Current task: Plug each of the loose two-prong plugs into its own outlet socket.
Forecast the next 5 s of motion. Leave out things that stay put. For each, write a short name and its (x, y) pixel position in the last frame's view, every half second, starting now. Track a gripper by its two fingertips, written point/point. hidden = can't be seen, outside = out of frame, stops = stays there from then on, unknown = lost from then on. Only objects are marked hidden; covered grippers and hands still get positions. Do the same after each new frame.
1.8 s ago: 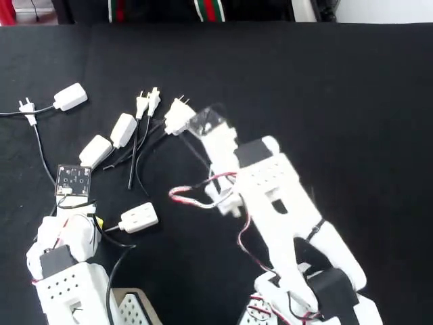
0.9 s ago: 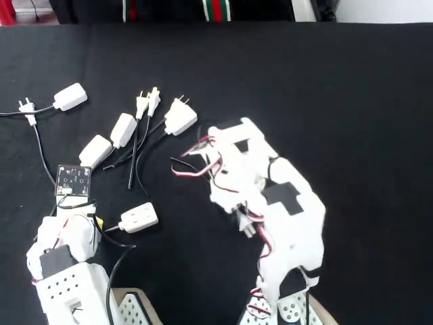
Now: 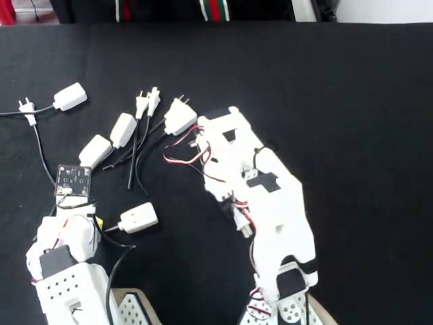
white two-prong plug with black cord: (241, 221) (231, 196) (230, 178) (233, 181) (232, 180) (239, 180) (255, 177) (258, 177) stops
left gripper: (83, 217)/(95, 218) (83, 217)/(95, 218) (83, 217)/(95, 218) (91, 216)/(105, 219) (112, 218)/(129, 227) (127, 217)/(144, 233) (133, 214)/(149, 228) (142, 205)/(156, 219) (152, 196)/(162, 210) (151, 192)/(163, 206) (150, 188)/(163, 203)
right gripper: (232, 219)/(243, 214) (224, 194)/(235, 190) (221, 171)/(233, 169) (224, 170)/(236, 169) (223, 170)/(235, 168) (229, 170)/(241, 168) (246, 166)/(258, 165) (249, 166)/(261, 165) (253, 166)/(265, 165) stops

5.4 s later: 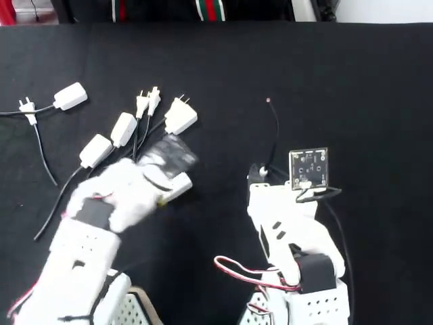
white two-prong plug with black cord: (262, 177) (262, 177) (264, 177) (263, 177) (233, 186) (197, 196) (200, 190) (203, 185) (204, 185) (201, 186) (204, 202)
white outlet socket with black cord: (175, 188) (175, 188) (178, 193) (183, 202) stops
left gripper: (150, 186)/(163, 200) (146, 185)/(159, 199) (151, 188)/(164, 203) (135, 191)/(148, 202) (83, 201)/(95, 205) (65, 221)/(74, 222) stops
right gripper: (253, 166)/(265, 165) (253, 166)/(265, 165) (255, 165)/(267, 165) (254, 166)/(266, 165) (223, 176)/(235, 173) (188, 187)/(198, 183) (190, 182)/(201, 178) (193, 177)/(204, 173) (193, 177)/(205, 173) (190, 178)/(202, 174) (190, 183)/(203, 178)

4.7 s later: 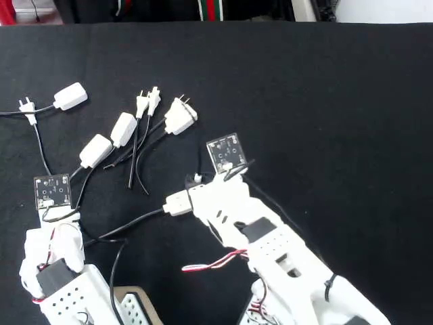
white two-prong plug with black cord: (200, 186) (206, 213) (210, 221) (211, 223) (211, 223) (211, 223) (211, 223) (212, 223) (212, 223) (210, 223) (208, 225)
right gripper: (189, 177)/(200, 174) (192, 187)/(205, 181) (199, 202)/(216, 193) (204, 212)/(222, 202) (209, 213)/(227, 203) (211, 213)/(229, 203) (211, 216)/(229, 205) (211, 215)/(229, 204) (210, 218)/(227, 206) (204, 220)/(221, 208) (196, 223)/(213, 210)

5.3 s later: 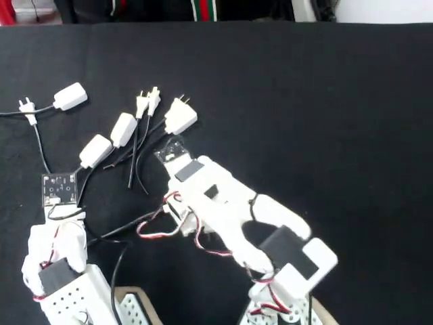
white two-prong plug with black cord: (207, 225) (218, 211) (228, 197) (239, 183) (239, 185) (240, 187) (239, 188) (248, 184) (246, 184) stops
right gripper: (191, 225)/(208, 211) (206, 207)/(224, 195) (221, 189)/(239, 180) (237, 171)/(255, 164) (234, 176)/(253, 168) (231, 181)/(250, 173) (229, 185)/(247, 177) (240, 180)/(256, 173) (235, 180)/(251, 174) (235, 180)/(250, 174) (232, 180)/(248, 174)

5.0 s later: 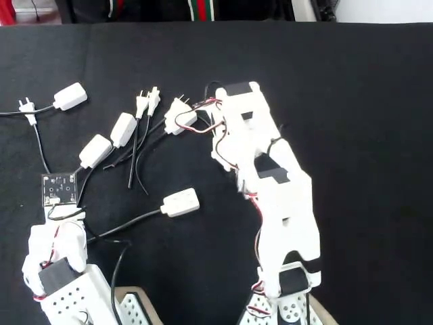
white two-prong plug with black cord: (244, 184) (237, 189) (235, 196) (234, 201) (223, 159) (198, 150) (174, 140) (173, 144) (175, 169) (174, 179) (173, 183)
left gripper: (72, 219)/(80, 220) (72, 219)/(80, 220) (72, 219)/(80, 220) (72, 219)/(80, 220) (72, 219)/(80, 220) (105, 193)/(111, 194) (137, 168)/(142, 169) (141, 173)/(145, 174) (167, 198)/(170, 201) (158, 177)/(164, 184) (160, 191)/(164, 198)
right gripper: (232, 180)/(248, 174) (227, 186)/(242, 179) (223, 195)/(238, 188) (226, 199)/(236, 194) (217, 156)/(227, 152) (189, 145)/(201, 140) (160, 135)/(175, 128) (159, 139)/(174, 132) (158, 163)/(170, 155) (158, 175)/(168, 166) (156, 181)/(167, 171)

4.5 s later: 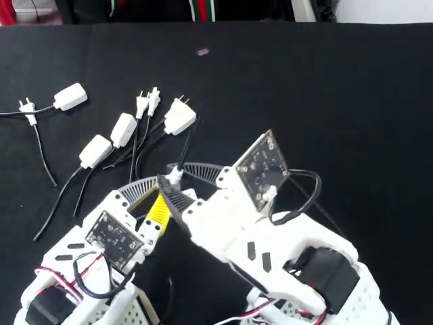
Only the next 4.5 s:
left gripper: (158, 177)/(164, 184) (160, 191)/(164, 198) (163, 201)/(168, 210) (168, 206)/(178, 221) (171, 208)/(186, 228) (162, 195)/(177, 216) (162, 196)/(178, 217) (158, 191)/(172, 211) (154, 185)/(166, 202) (142, 176)/(160, 186)

